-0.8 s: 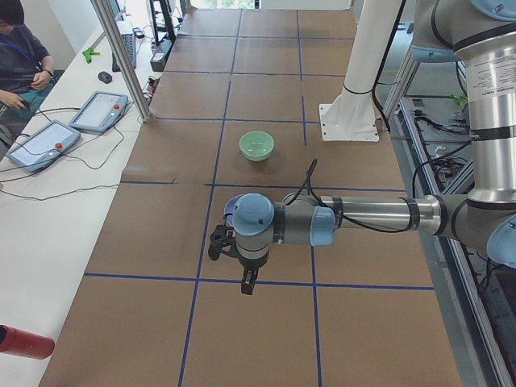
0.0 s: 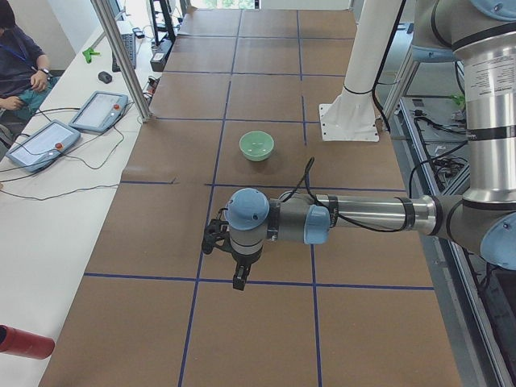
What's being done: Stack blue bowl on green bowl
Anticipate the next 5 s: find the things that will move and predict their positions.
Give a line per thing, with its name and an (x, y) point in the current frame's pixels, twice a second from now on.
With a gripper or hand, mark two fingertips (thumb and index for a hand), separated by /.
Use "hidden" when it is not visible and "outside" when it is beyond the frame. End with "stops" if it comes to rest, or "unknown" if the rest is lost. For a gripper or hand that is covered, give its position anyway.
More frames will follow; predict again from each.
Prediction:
blue bowl: (244, 213) (244, 213) (244, 213) (244, 213) (244, 213) (244, 191) (246, 166) (248, 147) (251, 133) (252, 136) (254, 139)
robot gripper: (238, 289)/(240, 282) (240, 271)/(242, 263) (243, 255)/(244, 245) (246, 244)/(247, 230) (246, 238)/(247, 229) (249, 211)/(249, 204) (251, 182)/(251, 176) (256, 161)/(255, 156) (261, 144)/(259, 140) (262, 147)/(259, 143) (263, 150)/(260, 145)
human hand (person's right) on the left: (22, 99)/(25, 106) (21, 101)/(25, 107) (19, 103)/(24, 109) (15, 107)/(19, 113) (76, 66)/(83, 70) (90, 66)/(99, 70) (99, 72)/(108, 76) stops
human hand (person's left, with watch) on the right: (31, 81)/(31, 89) (28, 82)/(29, 90) (27, 84)/(29, 92) (33, 85)/(35, 93) (51, 70)/(54, 76) (56, 68)/(58, 75) (59, 68)/(60, 75) stops

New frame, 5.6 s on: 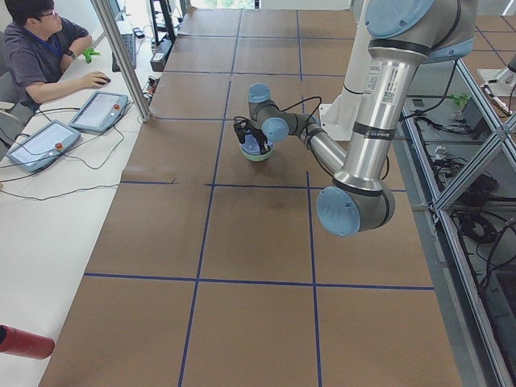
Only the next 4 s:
robot gripper: (265, 153)/(262, 148) (262, 159)/(259, 153) (259, 164)/(257, 157) (255, 196)/(254, 188) (251, 251)/(251, 242) (247, 301)/(247, 292) (244, 298)/(245, 290) (242, 295)/(243, 287) (241, 294)/(243, 286)

